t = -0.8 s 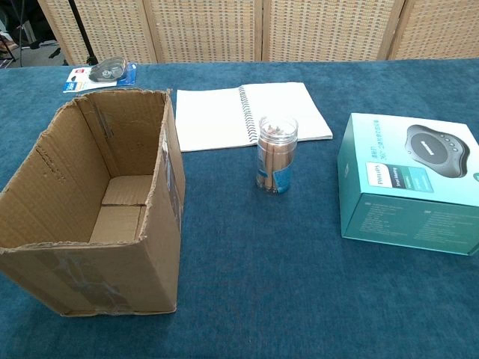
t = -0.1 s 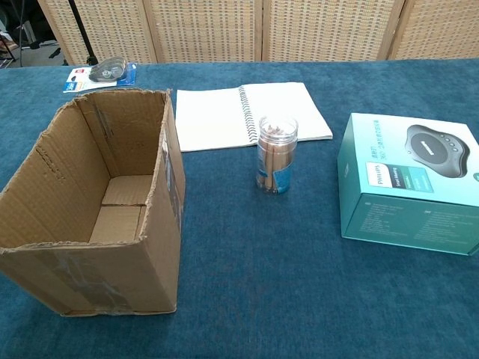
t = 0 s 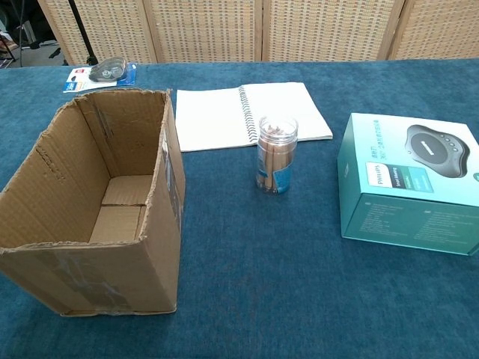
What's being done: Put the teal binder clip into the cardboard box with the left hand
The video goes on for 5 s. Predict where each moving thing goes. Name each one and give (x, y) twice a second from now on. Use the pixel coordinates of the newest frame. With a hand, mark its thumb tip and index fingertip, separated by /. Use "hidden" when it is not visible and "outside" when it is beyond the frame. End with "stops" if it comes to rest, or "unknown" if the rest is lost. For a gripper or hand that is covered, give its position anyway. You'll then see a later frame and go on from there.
left hand: outside outside outside (0, 148)/(16, 122) (0, 165)/(24, 143) (10, 174)/(41, 154) (18, 180)/(47, 163) (29, 187)/(50, 169) (34, 191)/(52, 172) (30, 184)/(50, 165) (9, 132)/(29, 114)

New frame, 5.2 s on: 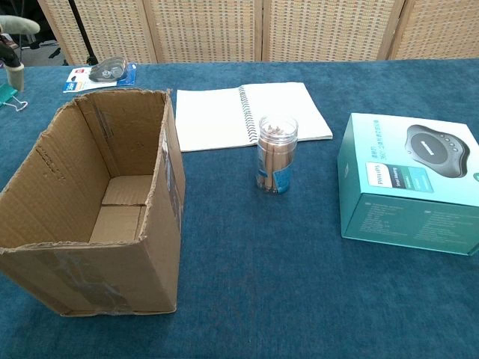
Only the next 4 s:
teal binder clip: (7, 96) (24, 56) (128, 86) (135, 99) (120, 129) (137, 199) stops
left hand: (0, 107)/(18, 88) (13, 69)/(37, 49) (115, 99)/(139, 76) (124, 112)/(146, 89) (101, 125)/(128, 94) (85, 125)/(134, 52) (59, 109)/(103, 0) outside outside

